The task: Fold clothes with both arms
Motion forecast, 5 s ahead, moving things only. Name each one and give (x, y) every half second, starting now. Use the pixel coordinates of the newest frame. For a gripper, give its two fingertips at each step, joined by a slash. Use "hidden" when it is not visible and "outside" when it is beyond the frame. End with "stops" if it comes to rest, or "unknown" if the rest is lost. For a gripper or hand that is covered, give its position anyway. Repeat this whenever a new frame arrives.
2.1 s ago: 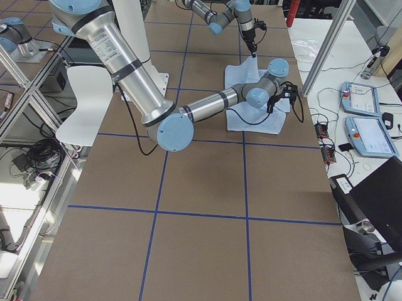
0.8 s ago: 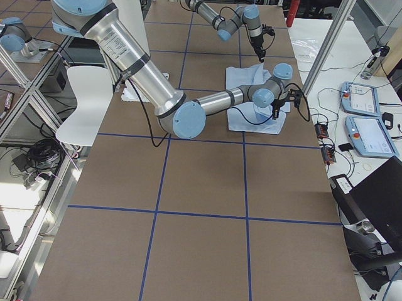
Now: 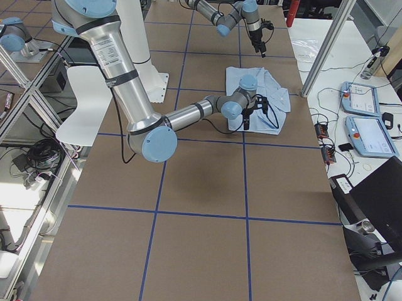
light blue shirt: (256, 101) (256, 101) (253, 103) (244, 108) (235, 113) (215, 118) (198, 121) (195, 122) (192, 123) stops
robot's left gripper: (257, 53)/(263, 58) (257, 53)/(263, 57) (257, 53)/(262, 57) (257, 53)/(262, 57) (255, 50)/(260, 54) (250, 47)/(256, 51) (247, 47)/(252, 50) (237, 56)/(242, 60) (218, 68)/(223, 73) (208, 79)/(213, 85) (208, 82)/(212, 87)
robot's right gripper: (245, 116)/(246, 129) (232, 121)/(233, 134) (232, 126)/(232, 131) (229, 128)/(229, 128) (202, 130)/(202, 130) (166, 121)/(166, 121) (140, 112)/(140, 112) (152, 95)/(155, 105) (178, 85)/(182, 100) (187, 85)/(190, 101) (187, 85)/(190, 101)

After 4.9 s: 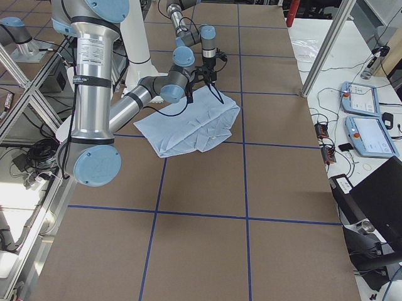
light blue shirt: (190, 123) (190, 123) (190, 123) (191, 123) (192, 122) (206, 113) (219, 104) (227, 101) (234, 98) stops
robot's left gripper: (208, 81)/(213, 86) (208, 83)/(212, 88) (208, 84)/(211, 88) (210, 87)/(210, 87) (213, 84)/(213, 84) (228, 77)/(228, 77) (248, 72)/(248, 72) (266, 73)/(266, 73) (272, 74)/(272, 74) (272, 71)/(274, 73) (266, 61)/(270, 65)
robot's right gripper: (187, 85)/(190, 101) (187, 86)/(190, 101) (187, 86)/(190, 101) (188, 86)/(191, 102) (189, 86)/(191, 102) (192, 86)/(194, 102) (195, 88)/(198, 104) (198, 86)/(201, 103) (199, 86)/(202, 102) (200, 86)/(202, 103) (204, 89)/(206, 104)

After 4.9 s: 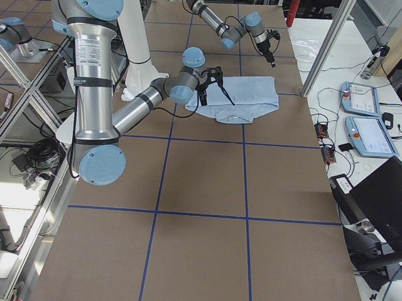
robot's left gripper: (270, 63)/(274, 68) (254, 50)/(256, 55) (243, 40)/(244, 44) (242, 39)/(243, 43) (242, 39)/(243, 43) (242, 40)/(243, 44) (240, 42)/(242, 46) (238, 45)/(240, 49) stops
robot's right gripper: (202, 88)/(205, 103) (204, 92)/(207, 106) (200, 89)/(203, 99) (197, 93)/(201, 101) (195, 96)/(199, 104) (196, 100)/(200, 108) (200, 107)/(204, 115) (195, 119)/(200, 128) (205, 104)/(210, 112) (218, 98)/(223, 105) (225, 99)/(231, 106)

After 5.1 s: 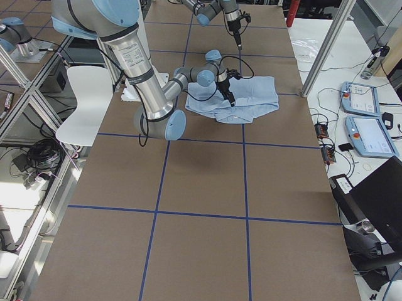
robot's left gripper: (239, 47)/(240, 51) (239, 47)/(240, 51) (239, 47)/(241, 51) (238, 47)/(240, 51) (223, 56)/(226, 59) (202, 68)/(206, 72) (192, 73)/(196, 78) (189, 76)/(193, 81) (189, 77)/(193, 82) stops
robot's right gripper: (226, 100)/(233, 106) (227, 104)/(234, 111) (234, 113)/(242, 119) (240, 115)/(248, 122) (228, 109)/(236, 119) (220, 104)/(224, 116) (216, 102)/(220, 115) stops

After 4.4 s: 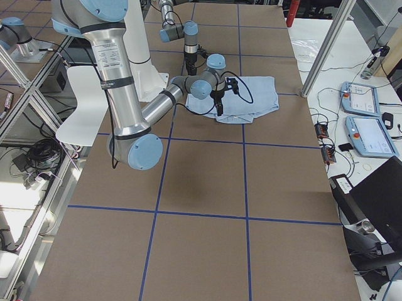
robot's right gripper: (216, 103)/(219, 115) (216, 103)/(219, 115) (214, 101)/(217, 113) (204, 95)/(202, 107) (193, 94)/(185, 104) (192, 97)/(184, 106) (194, 100)/(185, 108) (192, 101)/(184, 109) (191, 101)/(183, 109) (189, 104)/(186, 107) (190, 100)/(190, 101)

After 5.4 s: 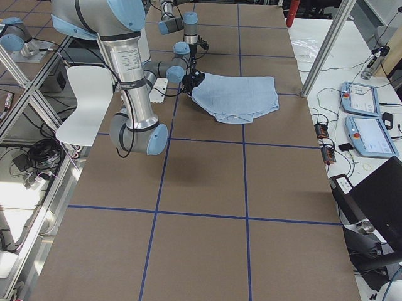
light blue shirt: (234, 97) (222, 94) (211, 92) (212, 93) (215, 94) (217, 94) (219, 94) (221, 93) stops
robot's left gripper: (191, 74)/(191, 74) (182, 64)/(182, 64) (174, 58)/(174, 58) (182, 54)/(182, 54) (199, 62)/(199, 62) (214, 59)/(214, 59) (221, 63)/(221, 63) (226, 65)/(226, 65) (233, 68)/(233, 68) (234, 68)/(234, 68) (236, 65)/(239, 67)
robot's right gripper: (190, 95)/(190, 95) (181, 86)/(181, 86) (170, 76)/(170, 76) (184, 76)/(184, 76) (204, 81)/(204, 81) (219, 85)/(219, 85) (227, 84)/(227, 84) (232, 87)/(232, 87) (238, 90)/(238, 91) (240, 91)/(239, 91) (241, 88)/(240, 93)

